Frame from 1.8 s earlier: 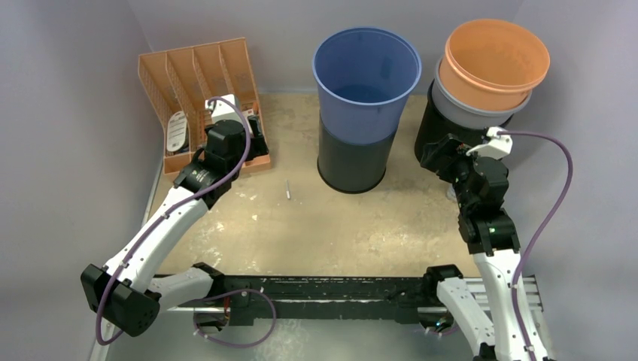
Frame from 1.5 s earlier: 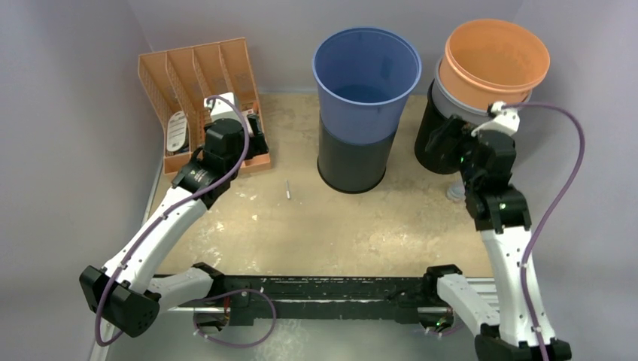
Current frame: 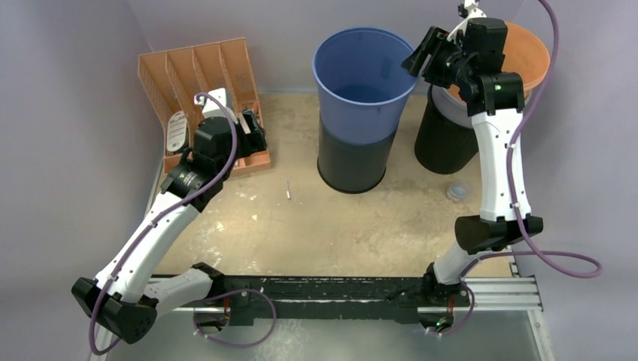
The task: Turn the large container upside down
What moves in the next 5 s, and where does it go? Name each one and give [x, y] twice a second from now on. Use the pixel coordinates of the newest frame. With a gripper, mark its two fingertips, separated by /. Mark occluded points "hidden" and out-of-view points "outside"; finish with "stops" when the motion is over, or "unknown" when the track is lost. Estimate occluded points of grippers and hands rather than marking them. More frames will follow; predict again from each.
large blue bucket: [363, 92] [363, 92] [361, 91] [361, 80] [354, 75] [351, 76] [349, 78] [348, 79] stops
dark cylindrical bin: [355, 140] [355, 140] [356, 138] [360, 126] [348, 120] [344, 122] [343, 124] stops
robot's left gripper: [236, 136]/[262, 130] [238, 141]/[264, 135] [241, 141]/[266, 136] [253, 143]/[278, 138] [267, 137]/[290, 131] [277, 138]/[295, 130] [294, 129]/[303, 123] [305, 129]/[313, 123] [311, 133]/[317, 128] [310, 137]/[315, 133] [302, 128]/[310, 122]
robot's right gripper: [405, 64]/[424, 71] [412, 59]/[415, 60] [410, 55]/[411, 56] [409, 43]/[410, 44] [403, 35]/[404, 35] [398, 41]/[398, 42] [397, 41]/[397, 42] [394, 42]/[395, 42] [392, 43]/[393, 43] stops

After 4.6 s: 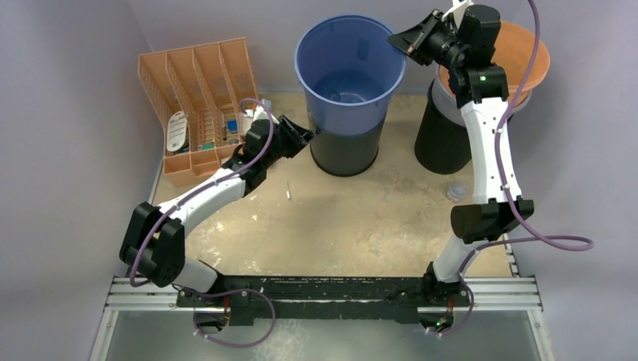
large blue bucket: [348, 80] [346, 84] [346, 83] [348, 80] [347, 85] [349, 88] [358, 92] [366, 93] stops
dark cylindrical bin: [346, 124] [342, 129] [343, 128] [349, 123] [352, 127] [357, 133] [365, 138] stops
robot's left gripper: [310, 138]/[315, 134] [304, 129]/[312, 123] [311, 132]/[315, 128] [316, 126]/[317, 125] [315, 135]/[316, 134] [303, 123]/[305, 122] [261, 67]/[270, 64] [285, 75]/[303, 75] [325, 69]/[349, 81] [357, 92]/[379, 110] [360, 94]/[381, 114]
robot's right gripper: [391, 38]/[392, 38] [388, 41]/[389, 42] [388, 40]/[389, 40] [388, 36]/[388, 37] [383, 32]/[383, 33] [384, 34]/[384, 35] [400, 41]/[400, 41] [408, 45]/[409, 46] stops

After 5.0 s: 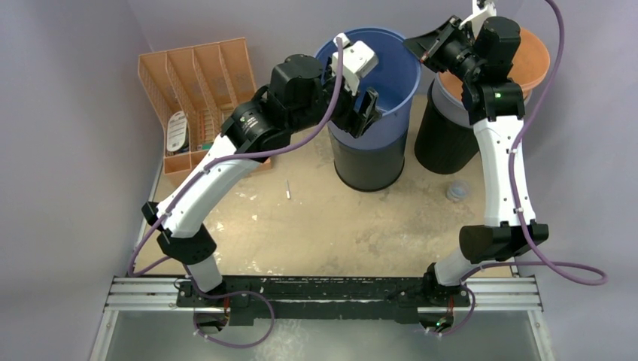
large blue bucket: [365, 92] [365, 92] [377, 90] [381, 91] [385, 92] [386, 92] [386, 92] [386, 91] [387, 78] [385, 53] [385, 57]
robot's left gripper: [360, 94]/[381, 114] [355, 93]/[377, 112] [276, 67]/[309, 67] [270, 81]/[295, 74] [311, 119]/[327, 110] [327, 130]/[344, 122] [332, 131]/[347, 123] [335, 138]/[347, 130] [335, 136]/[346, 128] [334, 145]/[345, 136] [330, 145]/[342, 136]
robot's right gripper: [406, 43]/[406, 44] [405, 44]/[406, 44] [399, 36]/[420, 47] [418, 38]/[453, 45] [376, 43]/[415, 22] [340, 85]/[371, 61] [346, 89]/[354, 82] [344, 89]/[346, 88] [339, 81]/[342, 79] [343, 32]/[346, 30] [395, 22]/[399, 20]

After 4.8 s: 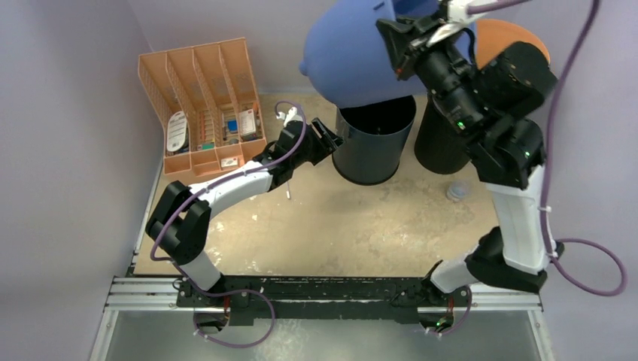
large blue bucket: [377, 46] [403, 79] [425, 133] [440, 178] [422, 188] [384, 173] [358, 173] [340, 175] [337, 180] stops
dark cylindrical bin: [372, 131] [372, 131] [372, 131] [374, 125] [377, 99] stops
robot's left gripper: [331, 149]/[343, 140] [327, 143]/[340, 137] [349, 173]/[362, 169] [363, 167]/[374, 162] [336, 121]/[348, 114] [246, 94]/[267, 85] [239, 117]/[260, 108] [238, 117]/[260, 109] [250, 141]/[270, 132] [271, 137]/[284, 126] [275, 134]/[287, 124]
robot's right gripper: [381, 16]/[385, 14] [423, 53]/[426, 52] [440, 111]/[443, 110] [461, 145]/[464, 144] [432, 151]/[434, 151] [388, 132]/[390, 132] [377, 117]/[378, 117] [381, 152]/[381, 153] [383, 162]/[382, 162] [387, 166]/[386, 167] [382, 171]/[381, 172]

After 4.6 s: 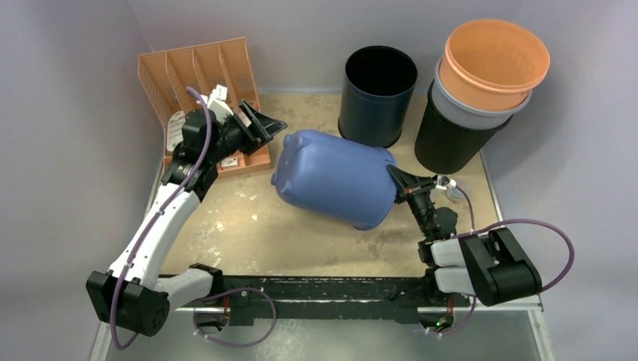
large blue bucket: [336, 179] [333, 180] [330, 181] [327, 188] [327, 204] [334, 196] [332, 196] [295, 209] [257, 222] [255, 222] [232, 221]
robot's left gripper: [272, 136]/[285, 124] [276, 135]/[288, 124] [294, 132]/[304, 123] [298, 131]/[308, 122] [293, 125]/[305, 116] [290, 125]/[303, 117] [276, 120]/[294, 114] [270, 113]/[289, 108] [268, 115]/[291, 115] [260, 112]/[285, 111] [262, 106]/[287, 103]
robot's right gripper: [386, 166]/[385, 167] [382, 171]/[381, 172] [378, 175]/[378, 177] [369, 178]/[368, 181] [365, 180]/[364, 190] [364, 163]/[375, 176] [377, 178]/[393, 189] [310, 184]/[329, 191] [338, 174]/[360, 174] [297, 211]/[315, 201] [287, 162]/[309, 155]

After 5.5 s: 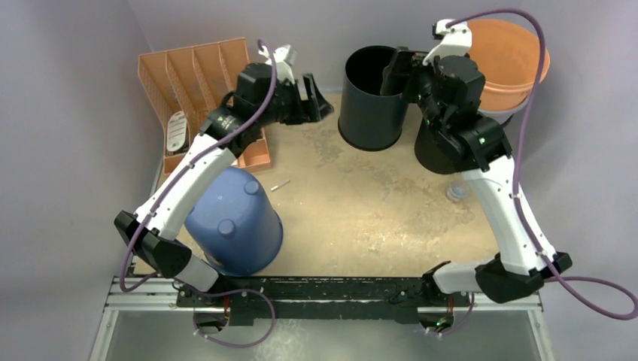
dark cylindrical bin: [377, 98] [377, 98] [377, 98] [375, 105] [358, 134] [336, 165] [334, 177] [335, 182] [334, 185] [326, 175] [315, 155]
robot's left gripper: [308, 109]/[331, 107] [310, 180]/[330, 189] [278, 190]/[299, 196] [256, 149]/[280, 149] [248, 138]/[270, 130] [255, 142]/[274, 132] [261, 159]/[279, 150] [288, 163]/[301, 156] [294, 159]/[295, 158] [288, 145]/[290, 144] [302, 115]/[303, 115]
robot's right gripper: [385, 70]/[424, 72] [363, 80]/[394, 74] [347, 84]/[372, 74] [353, 91]/[353, 91] [352, 109]/[352, 109] [357, 145]/[357, 145] [369, 162]/[369, 162] [371, 167]/[371, 167] [371, 171]/[371, 171] [368, 173]/[373, 188] [383, 153]/[400, 165]

